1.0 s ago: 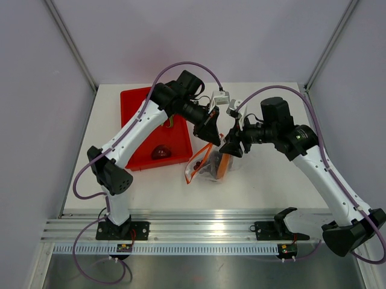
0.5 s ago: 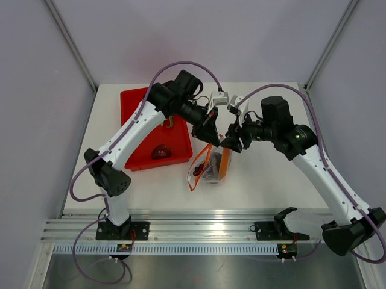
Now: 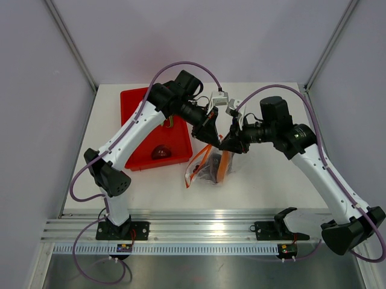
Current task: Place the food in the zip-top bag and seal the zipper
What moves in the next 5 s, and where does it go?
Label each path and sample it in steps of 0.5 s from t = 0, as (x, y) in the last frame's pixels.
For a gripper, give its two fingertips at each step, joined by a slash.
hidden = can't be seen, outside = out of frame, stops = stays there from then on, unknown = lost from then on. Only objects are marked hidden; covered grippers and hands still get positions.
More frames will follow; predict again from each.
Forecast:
clear zip-top bag with orange zipper, containing food: (210, 164) (213, 166) (214, 167) (214, 167) (214, 167) (214, 167) (218, 161) (225, 154) (234, 145) (240, 139) (244, 138)
robot's left gripper: (220, 145)/(220, 145) (218, 139)/(219, 148) (224, 137)/(224, 144) (225, 141)/(226, 147) (226, 145)/(226, 145) (225, 146)/(225, 146) (225, 143)/(225, 143) (223, 146)/(223, 147) (219, 150)/(219, 151) (213, 159)/(213, 159) (214, 157)/(214, 157)
robot's right gripper: (219, 147)/(220, 145) (221, 149)/(221, 149) (223, 149)/(223, 149) (223, 149)/(223, 149) (223, 148)/(223, 148) (223, 148)/(223, 148) (227, 140)/(227, 140) (235, 132)/(235, 132) (250, 118)/(250, 118) (262, 112)/(262, 112) (263, 109)/(263, 109)

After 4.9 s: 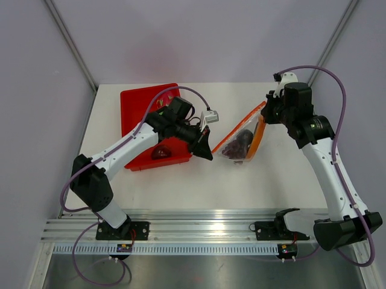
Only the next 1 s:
clear zip-top bag with orange zipper, containing food: (242, 138) (250, 140) (258, 141)
robot's left gripper: (213, 158)/(213, 158) (229, 126)/(230, 126) (216, 147)/(224, 158)
robot's right gripper: (264, 111)/(264, 111) (269, 87)/(269, 87) (273, 115)/(296, 121)

